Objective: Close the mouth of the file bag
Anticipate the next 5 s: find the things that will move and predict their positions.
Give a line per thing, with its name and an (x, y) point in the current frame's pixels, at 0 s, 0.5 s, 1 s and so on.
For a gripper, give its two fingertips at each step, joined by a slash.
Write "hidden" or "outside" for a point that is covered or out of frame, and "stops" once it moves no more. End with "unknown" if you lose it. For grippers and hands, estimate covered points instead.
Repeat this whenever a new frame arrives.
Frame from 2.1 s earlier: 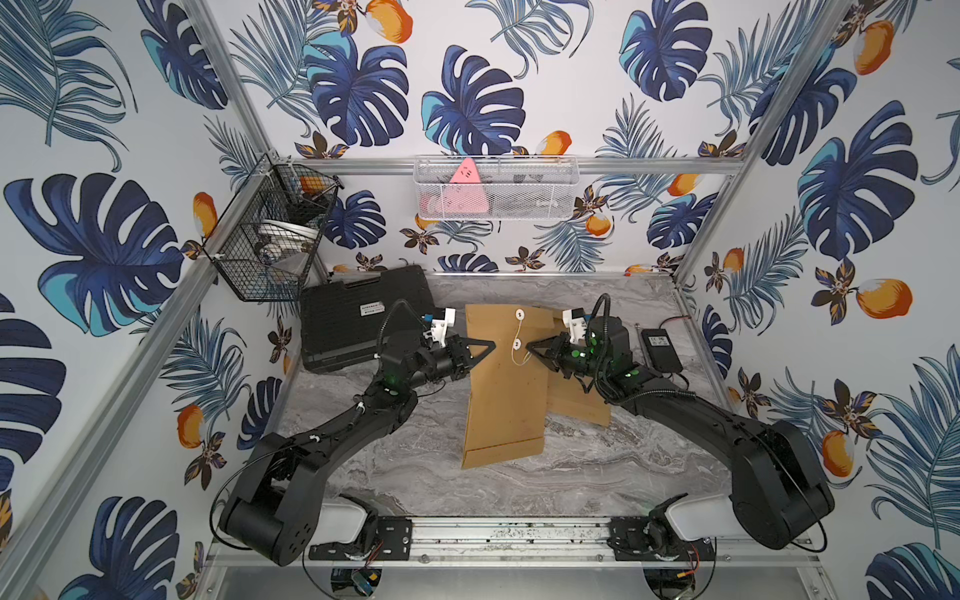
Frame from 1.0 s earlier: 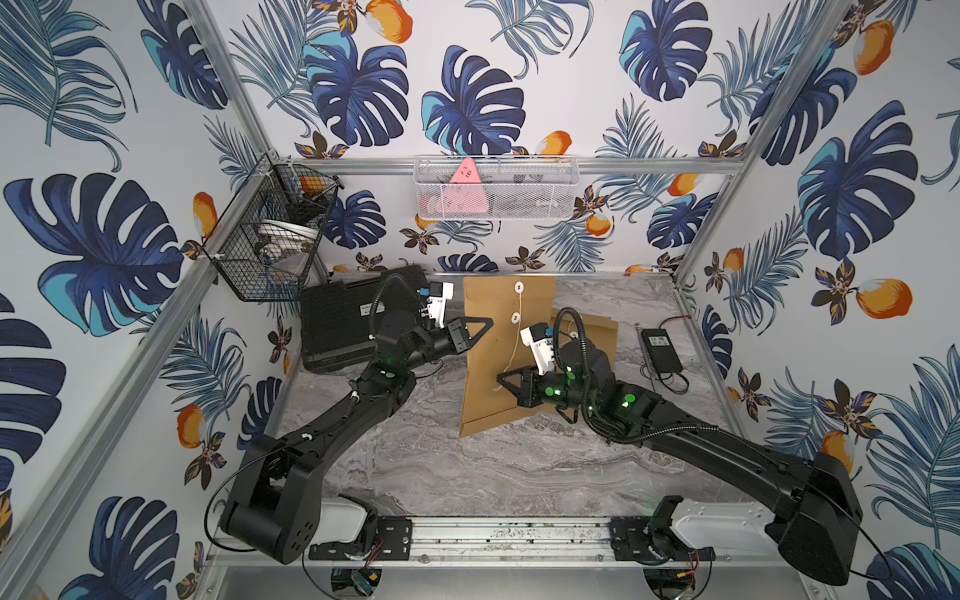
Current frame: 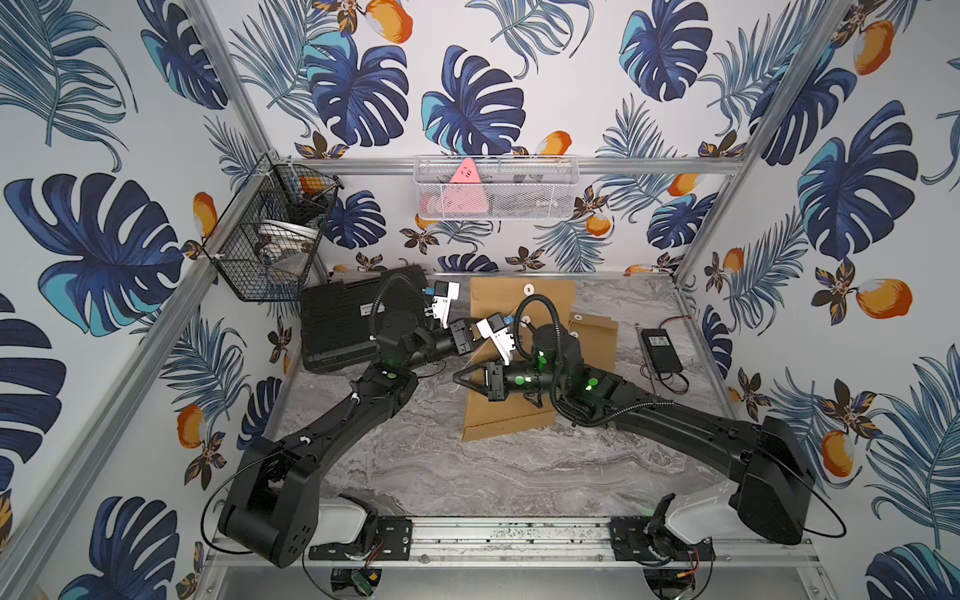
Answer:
brown paper file bag with string: (516, 355) (524, 344) (524, 342) (522, 341) (520, 340) (519, 338) stops
robot's right gripper: (453, 378)/(454, 378) (473, 385)/(473, 385) (486, 382)/(486, 382) (502, 373)/(502, 373) (496, 377)/(496, 377) (454, 389)/(454, 389) (473, 388)/(474, 388) (484, 385)/(484, 385) (474, 388)/(474, 388) (477, 388)/(478, 388) (490, 388)/(491, 388)

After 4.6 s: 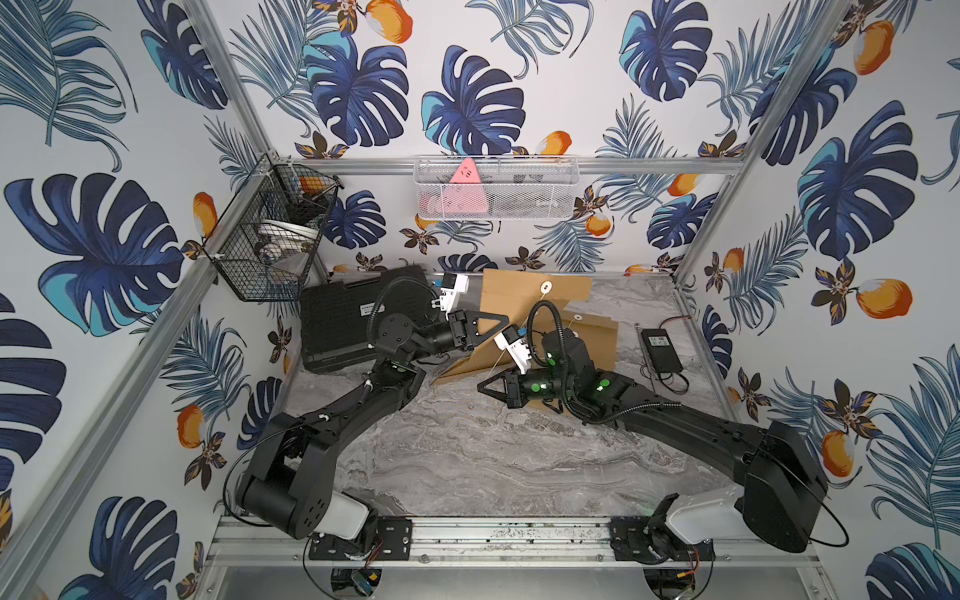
brown paper file bag with string: (518, 325) (513, 337) (509, 348) (506, 348) (506, 339) (508, 340) (514, 338) (517, 332) (520, 329) (511, 325) (502, 307)
robot's left gripper: (509, 321)/(509, 321) (501, 318)/(501, 318) (494, 320)/(494, 320) (484, 318)/(484, 317) (484, 309)/(484, 309) (489, 312)/(489, 312) (494, 312)/(494, 312) (505, 311)/(504, 311) (507, 312)/(507, 312) (488, 304)/(488, 304) (473, 278)/(472, 278)
robot's right gripper: (478, 388)/(478, 388) (492, 389)/(492, 389) (501, 389)/(501, 388) (524, 372)/(524, 372) (511, 382)/(512, 382) (477, 386)/(477, 385) (476, 388)/(476, 388) (482, 384)/(482, 384) (488, 382)/(489, 381) (490, 406)/(502, 399) (541, 341)/(562, 345)

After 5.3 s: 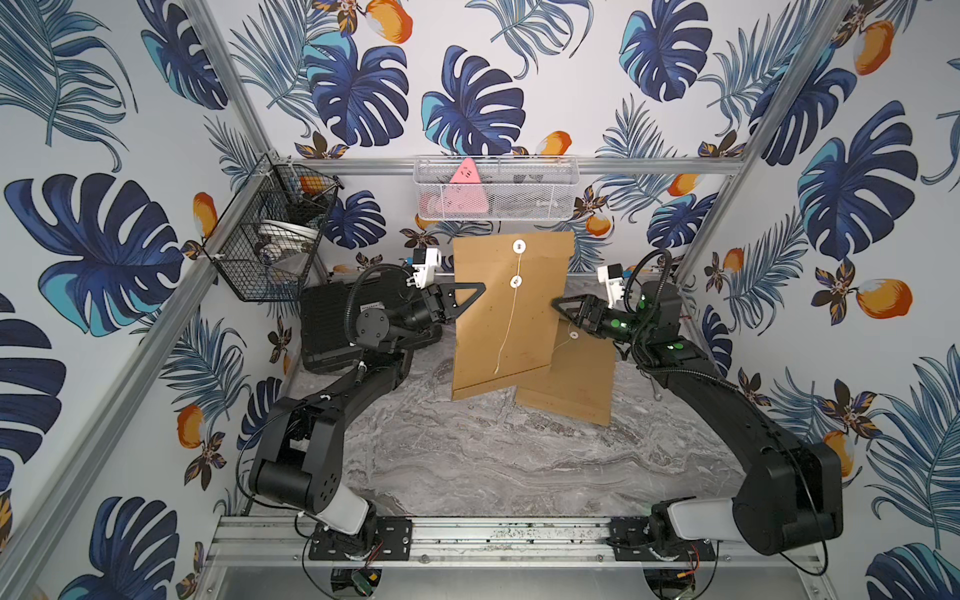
brown paper file bag with string: (509, 310) (515, 327) (517, 344) (515, 342) (505, 321) (500, 311) (499, 305) (502, 305) stops
robot's right gripper: (553, 303)/(565, 312) (549, 302)/(549, 303) (546, 314)/(546, 315) (544, 318)/(545, 319) (539, 341)/(552, 340) (501, 352)/(514, 352) (497, 333)/(500, 333) (495, 352)/(505, 349) (491, 349)/(492, 347) (499, 342)/(498, 341) (497, 338)/(499, 337)

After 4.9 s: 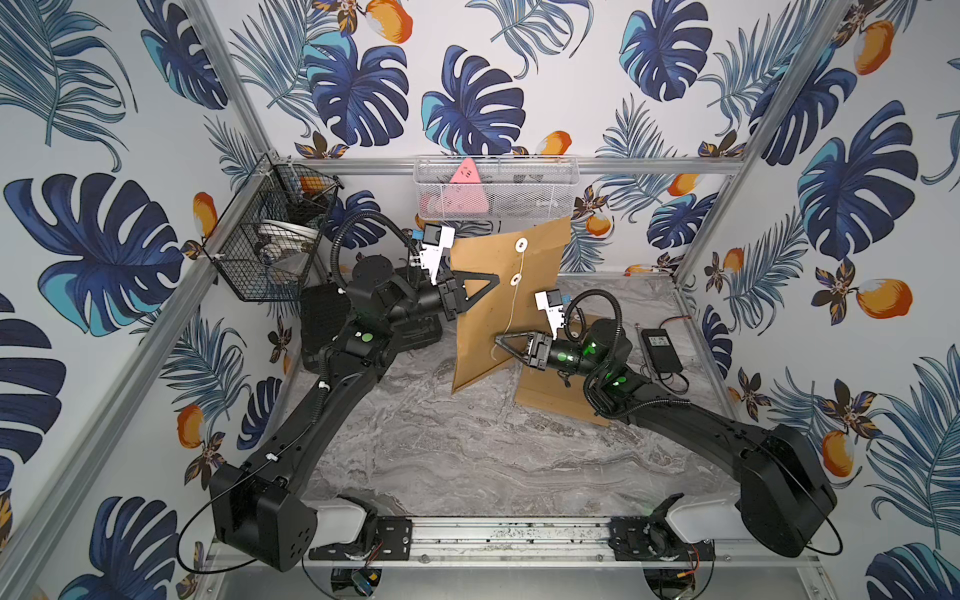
brown paper file bag with string: (507, 300) (510, 316) (510, 325) (516, 321) (516, 316) (516, 320) (511, 318) (507, 314) (504, 310) (508, 312) (514, 316)
robot's left gripper: (497, 278)/(497, 278) (496, 283)/(497, 283) (500, 294)/(500, 295) (506, 296)/(506, 297) (510, 296)/(510, 296) (506, 294)/(506, 294) (490, 288)/(490, 287) (488, 283)/(488, 282) (491, 284)/(491, 283) stops
robot's right gripper: (496, 337)/(497, 337) (486, 358)/(486, 358) (470, 368)/(470, 367) (474, 365)/(474, 364) (489, 355)/(490, 354) (498, 363)/(498, 362) (513, 368)/(514, 367) (506, 369)/(512, 367) (496, 366)/(503, 364) (495, 361)/(495, 361) (484, 378)/(485, 378)

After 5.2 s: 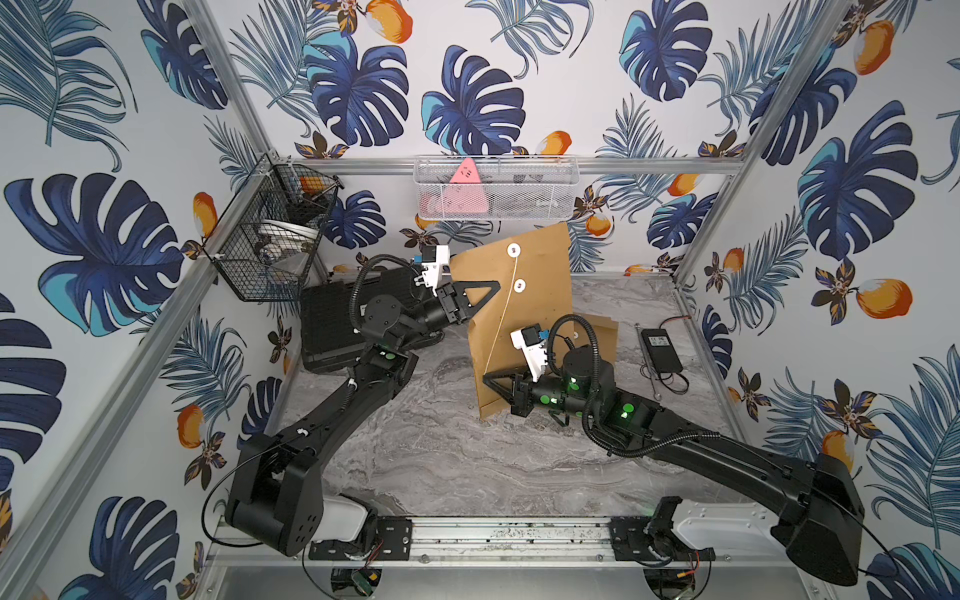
brown paper file bag with string: (516, 316) (522, 312) (519, 309) (519, 301) (518, 299) (523, 307) (523, 298) (521, 281) (519, 274) (516, 269) (514, 267)
robot's left gripper: (498, 285)/(498, 285) (511, 293)/(511, 292) (506, 285)/(506, 284) (510, 282)/(510, 282) (510, 280)/(510, 280) (507, 278)/(507, 278) (495, 260)/(495, 261) (514, 271)/(514, 273) (515, 265)/(516, 266) stops
robot's right gripper: (485, 378)/(485, 377) (493, 371)/(494, 371) (507, 372)/(513, 369) (484, 369)/(487, 367) (478, 363)/(481, 361) (474, 373)/(474, 373) (507, 381)/(505, 375) (479, 348)/(488, 341) (469, 332)/(477, 327) (469, 318)/(474, 317) (465, 321)/(466, 321)

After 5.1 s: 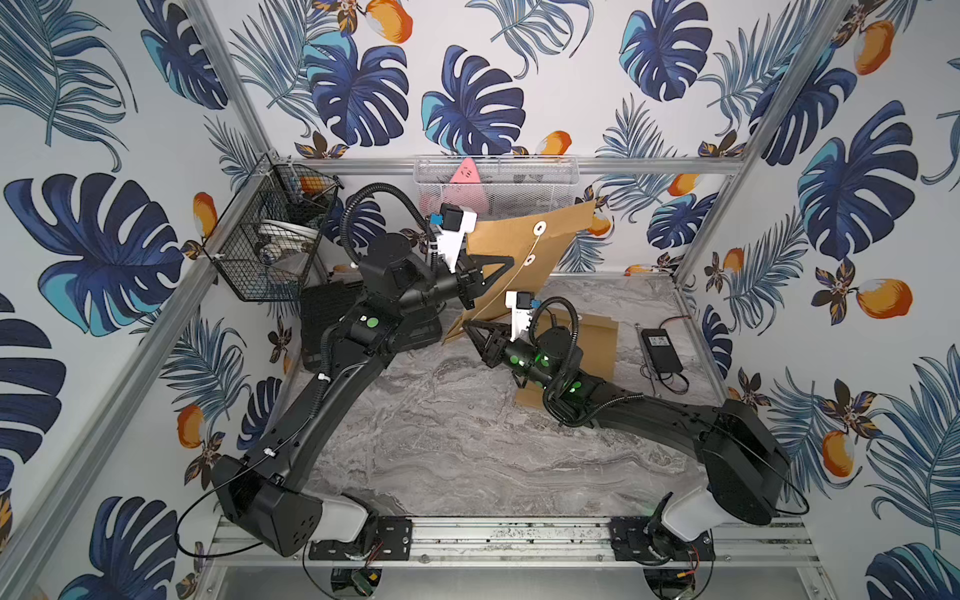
brown paper file bag with string: (513, 267) (516, 281) (517, 293) (515, 294) (513, 290) (512, 290) (515, 293) (512, 299) (512, 313) (513, 327) (511, 336)
robot's left gripper: (512, 260)/(513, 261) (509, 261)/(510, 262) (502, 267)/(503, 268) (505, 273)/(506, 274) (506, 276)/(507, 277) (509, 278)/(509, 278) (509, 275)/(509, 276) (496, 273)/(496, 273) (494, 287)/(494, 287) (493, 293)/(493, 293) (493, 301)/(494, 301)
robot's right gripper: (465, 323)/(468, 322) (469, 322)/(470, 322) (462, 349)/(462, 349) (456, 357)/(457, 356) (461, 352)/(462, 351) (467, 347)/(468, 347) (496, 341)/(497, 341) (533, 332)/(534, 332) (569, 295)/(570, 295) (577, 286)/(578, 286) (575, 272)/(575, 272)

